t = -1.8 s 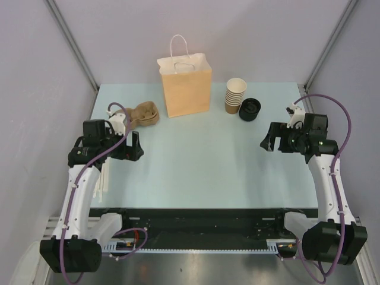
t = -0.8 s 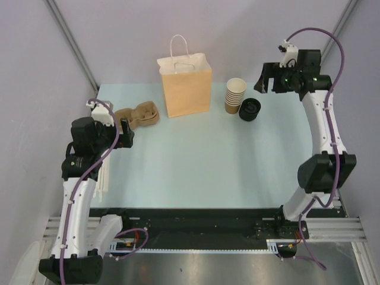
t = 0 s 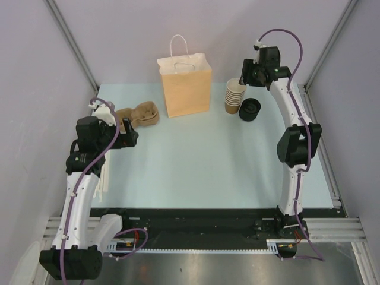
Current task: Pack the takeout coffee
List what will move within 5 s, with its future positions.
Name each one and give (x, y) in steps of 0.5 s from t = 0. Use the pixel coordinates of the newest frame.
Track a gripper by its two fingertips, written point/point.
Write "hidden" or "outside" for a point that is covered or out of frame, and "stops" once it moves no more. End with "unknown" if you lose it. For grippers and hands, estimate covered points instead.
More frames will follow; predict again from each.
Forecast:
brown paper cup: (235, 90) (235, 90) (235, 90) (234, 89) (235, 88) (237, 84) (241, 74) (242, 70) (215, 124) (201, 158) (199, 166)
robot's left gripper: (117, 135)/(137, 134) (118, 134)/(138, 133) (118, 134)/(139, 133) (119, 135)/(139, 133) (120, 135)/(139, 134) (120, 135)/(140, 134) (120, 135)/(140, 134) (120, 131)/(140, 131) (123, 130)/(143, 135) (132, 136)/(150, 142) (135, 134)/(151, 140)
robot's right gripper: (240, 82)/(251, 83) (242, 83)/(248, 84) (243, 84)/(247, 85) (245, 84)/(245, 84) (245, 84)/(245, 84) (247, 81)/(247, 81) (252, 71)/(252, 71) (255, 64)/(255, 64) (218, 118)/(218, 118) (202, 150)/(202, 150) (201, 155)/(201, 155)

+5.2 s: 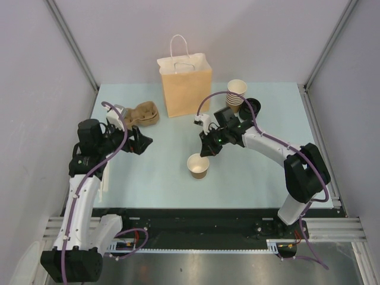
robot's right gripper: (201, 155)/(201, 155) (202, 156)/(202, 156) (201, 158)/(204, 155) (225, 119)/(234, 114) (261, 93)/(270, 94) (256, 100)/(265, 100) (256, 104)/(263, 104) (257, 103)/(261, 104) (257, 104)/(260, 104) stops

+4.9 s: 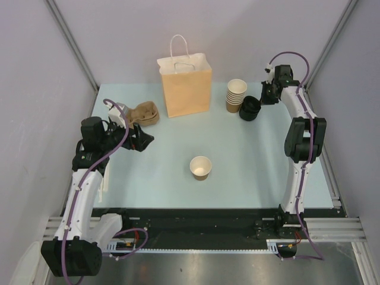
black cup lid: (252, 103) (254, 101) (256, 96) (255, 98) (237, 121) (222, 140) (217, 149) (217, 152) stops
robot's left gripper: (137, 132)/(153, 137) (137, 132)/(153, 137) (138, 131)/(153, 137) (139, 127)/(154, 138) (146, 116)/(161, 134) (189, 126)/(196, 145) (206, 147)/(208, 156) (208, 149)/(210, 154) (210, 147)/(211, 152) (213, 148)/(213, 148) (213, 148)/(213, 148)
robot's right gripper: (260, 104)/(260, 104) (261, 104)/(261, 104) (264, 98)/(264, 98) (259, 97)/(259, 97) (236, 124)/(236, 124) (219, 145)/(219, 145) (215, 153)/(215, 153) (215, 157)/(215, 157) (215, 157)/(215, 157) (216, 157)/(216, 157) (217, 149)/(217, 153)

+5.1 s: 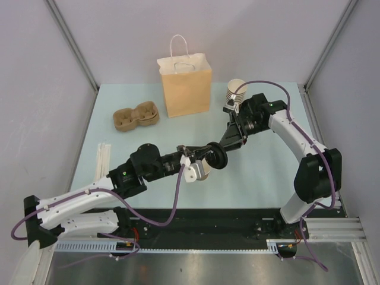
black cup lid: (216, 156) (214, 159) (202, 163) (202, 160) (200, 161) (201, 163) stops
robot's left gripper: (212, 149)/(212, 149) (210, 149)/(210, 149) (198, 156)/(198, 156) (198, 154)/(198, 154) (195, 155)/(195, 155) (197, 156)/(197, 156) (197, 158)/(197, 158) (197, 158)/(197, 158) (196, 157)/(198, 159) (191, 141)/(202, 151) (165, 129)/(179, 141)
robot's right gripper: (218, 146)/(218, 151) (250, 116)/(258, 119) (257, 113)/(269, 112) (240, 136)/(250, 137) (240, 136)/(251, 138) (240, 136)/(251, 138) (240, 135)/(251, 137) (241, 135)/(251, 137) (241, 135)/(251, 137) (241, 135)/(251, 137) (216, 148)/(222, 147)

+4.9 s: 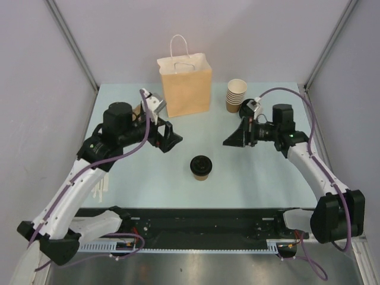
robot's left gripper: (167, 123)/(183, 137) (164, 143)/(176, 148) (165, 141)/(177, 145) (165, 141)/(177, 145) (168, 143)/(178, 148) (191, 157)/(196, 160) (196, 159)/(201, 161) (199, 161)/(203, 162) (202, 165)/(204, 165) stops
robot's right gripper: (223, 143)/(231, 142) (200, 157)/(201, 158) (198, 166)/(199, 167) (199, 168)/(199, 168) (198, 161)/(198, 161) (202, 166)/(202, 166) stops

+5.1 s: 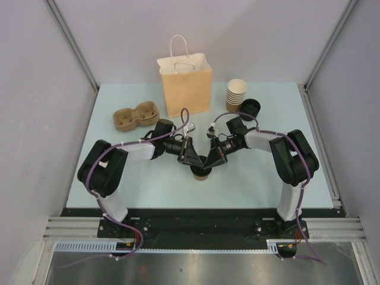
robot's left gripper: (203, 167)/(203, 166) (202, 167)/(203, 166) (202, 166)/(203, 165) (204, 156)/(205, 155) (203, 157)/(204, 156) (202, 156)/(203, 156) (191, 150)/(195, 152) (192, 158)/(196, 160) (196, 159)/(197, 160) stops

